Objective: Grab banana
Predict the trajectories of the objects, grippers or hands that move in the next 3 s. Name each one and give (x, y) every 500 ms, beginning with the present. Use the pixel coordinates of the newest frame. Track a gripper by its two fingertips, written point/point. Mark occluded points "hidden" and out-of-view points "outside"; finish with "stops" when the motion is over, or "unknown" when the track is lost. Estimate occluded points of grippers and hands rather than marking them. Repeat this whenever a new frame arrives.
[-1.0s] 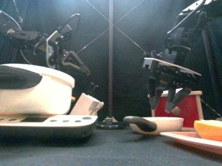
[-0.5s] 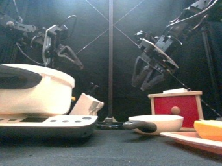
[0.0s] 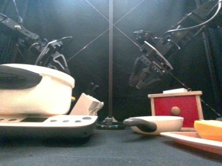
left gripper: (48, 85)/(71, 78) (40, 97)/(63, 90) (36, 107)/(57, 101) (36, 111)/(55, 106) (39, 112)/(54, 108) (41, 112)/(53, 109) (42, 112)/(52, 110)
right gripper: (131, 85)/(138, 88) (132, 86)/(139, 89) (132, 87)/(140, 90) (134, 89)/(140, 91) (134, 91)/(141, 93) stops

